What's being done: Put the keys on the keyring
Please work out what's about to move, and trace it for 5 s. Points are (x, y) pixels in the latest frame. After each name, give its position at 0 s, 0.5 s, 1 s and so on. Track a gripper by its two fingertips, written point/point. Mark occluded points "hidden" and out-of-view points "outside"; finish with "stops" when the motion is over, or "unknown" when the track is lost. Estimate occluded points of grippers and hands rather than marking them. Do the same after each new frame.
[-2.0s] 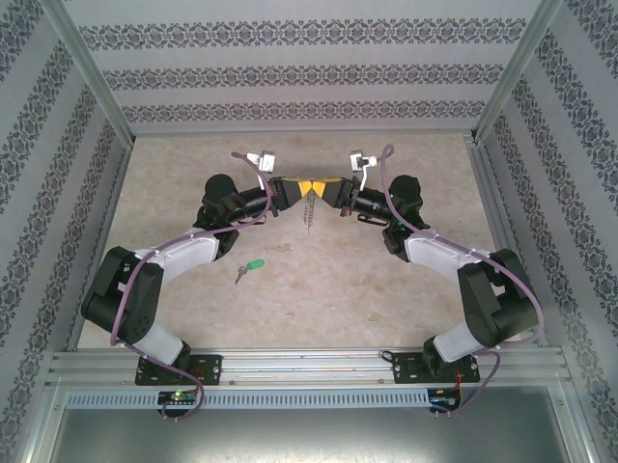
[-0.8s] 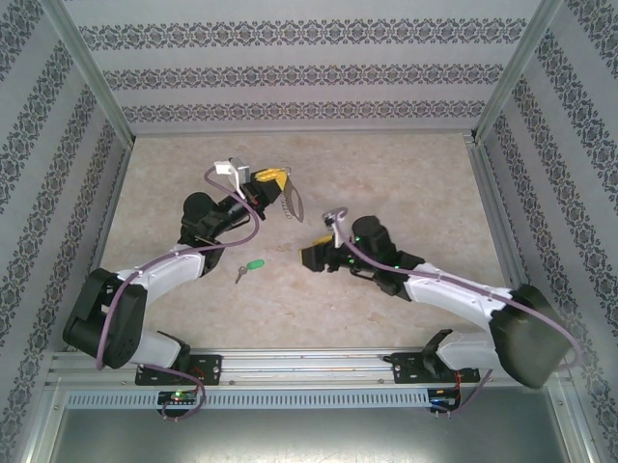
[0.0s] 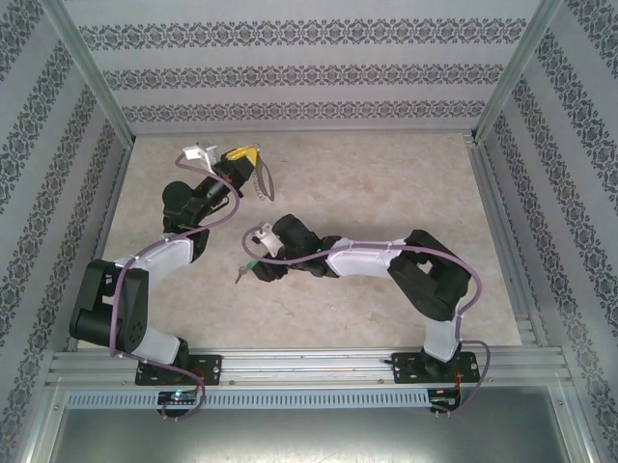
key with green tag: (249, 269) (247, 270) (246, 272) (256, 270) (289, 262) (316, 259) (321, 258) stops
robot's right gripper: (256, 268)/(266, 257) (242, 273)/(251, 261) (240, 274)/(246, 265) (250, 271)/(252, 268) (287, 260)/(289, 259) (311, 257)/(321, 254) (319, 256)/(329, 254) (322, 260)/(331, 262) (322, 259)/(330, 264) (320, 260)/(327, 265) (321, 259)/(322, 260)

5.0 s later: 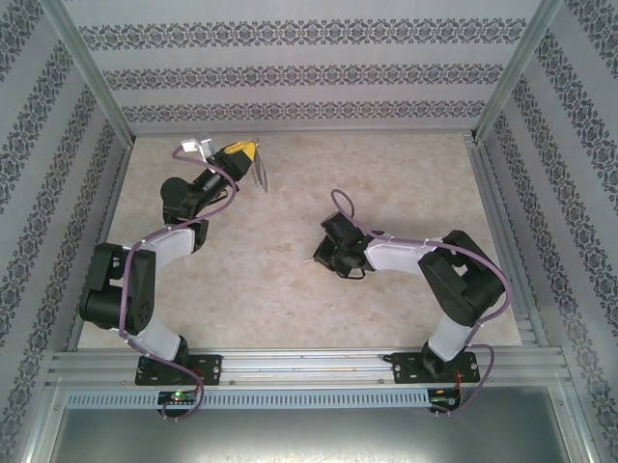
metal keyring holder with rings: (260, 169) (261, 171) (266, 178) (280, 198) (298, 216) (312, 223) (315, 223) stops
key with green tag: (322, 258) (323, 258) (325, 252) (330, 232) (335, 213) (333, 205) (323, 213) stops
robot's left gripper: (251, 144)/(251, 144) (252, 145)/(252, 145) (253, 150)/(254, 150) (279, 174)/(279, 174) (300, 196)/(300, 196) (312, 203)/(312, 203) stops
robot's right gripper: (321, 259)/(322, 260) (328, 251)/(328, 252) (323, 259)/(324, 259) (331, 224)/(332, 224) (338, 207)/(339, 207) (335, 201)/(335, 201) (324, 213)/(324, 212) (323, 211)/(323, 211) (320, 207)/(320, 206) stops

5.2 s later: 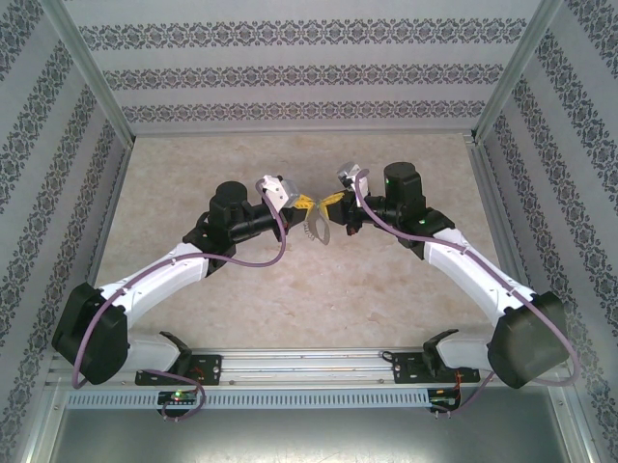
metal keyring holder with rings: (318, 223) (314, 225) (315, 223) (313, 219) (311, 213) (309, 208) (309, 207) (312, 209) (316, 209) (320, 209) (320, 206)
key with green tag: (321, 208) (321, 209) (319, 210) (317, 207) (316, 200) (315, 197) (316, 196) (315, 195) (318, 195) (322, 196) (325, 194)
robot's left gripper: (313, 204)/(313, 204) (313, 204)/(313, 204) (313, 205)/(313, 205) (315, 198)/(315, 198) (314, 191)/(314, 191) (309, 183)/(309, 183) (309, 183)/(309, 183) (309, 183)/(309, 183) (308, 182)/(308, 182) (298, 172)/(305, 185) (294, 167)/(306, 182)
robot's right gripper: (322, 206)/(322, 205) (324, 207)/(324, 207) (322, 213)/(323, 211) (335, 203)/(340, 197) (335, 191)/(342, 183) (330, 185)/(337, 176) (319, 183)/(325, 175) (314, 183)/(317, 176) (314, 182)/(314, 181) (321, 184)/(322, 183) (327, 180)/(328, 180)

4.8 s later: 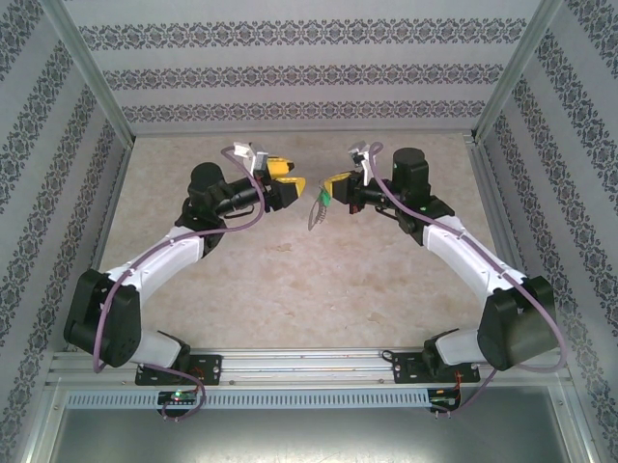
key with green tag: (324, 197) (326, 190) (324, 195) (323, 196) (322, 197) (321, 196) (321, 194) (323, 195) (323, 193) (320, 187) (319, 184)
robot's left gripper: (293, 165)/(304, 180) (300, 167)/(309, 181) (304, 169)/(310, 180) (310, 172)/(313, 179) (315, 176)/(316, 182) (315, 178)/(316, 184) (317, 180)/(318, 184) (318, 182)/(318, 182) (317, 185)/(317, 186) (316, 174)/(316, 174) (314, 171)/(314, 171)
robot's right gripper: (326, 184)/(326, 183) (326, 176)/(326, 175) (323, 182)/(323, 182) (321, 184)/(321, 184) (320, 185)/(320, 184) (320, 181)/(320, 181) (319, 182)/(320, 181) (321, 180)/(321, 180) (333, 175)/(338, 167) (331, 192)/(338, 184) (319, 196)/(326, 187)

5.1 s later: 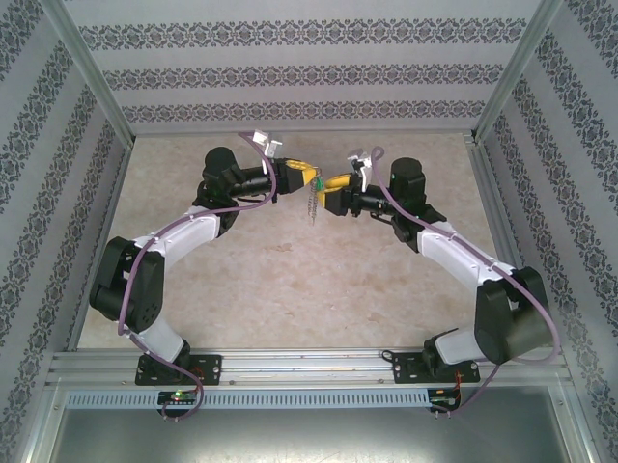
robot's right gripper: (318, 194)/(326, 185) (318, 189)/(319, 189) (314, 195)/(314, 194) (328, 193)/(333, 187) (329, 176)/(333, 169) (319, 171)/(322, 165) (317, 169)/(318, 168) (319, 168)/(319, 167) stops

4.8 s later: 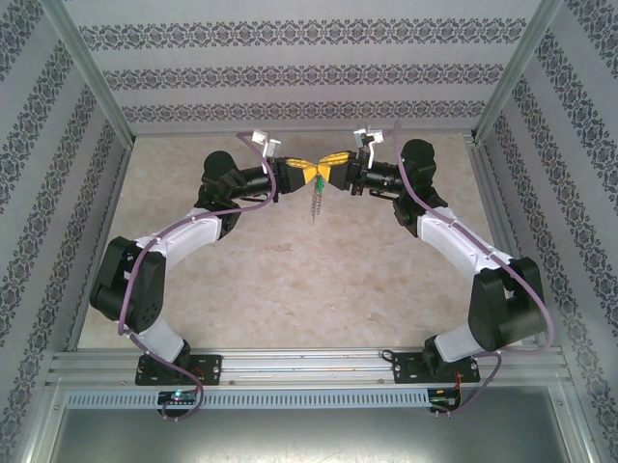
robot's left gripper: (316, 169)/(316, 169) (316, 169)/(316, 169) (312, 164)/(315, 174) (305, 153)/(311, 167) (311, 164)/(315, 174) (315, 169)/(317, 178) (322, 174)/(323, 179) (322, 178)/(322, 178) (322, 180)/(322, 180) (320, 170)/(320, 170) (320, 164)/(320, 164)
robot's right gripper: (319, 167)/(321, 163) (319, 169)/(320, 167) (323, 167)/(323, 167) (328, 165)/(328, 164) (325, 176)/(325, 175) (323, 176)/(323, 176) (323, 176)/(323, 176) (324, 176)/(324, 176) (347, 168)/(354, 158) (379, 155)/(392, 150) (344, 181)/(354, 176)

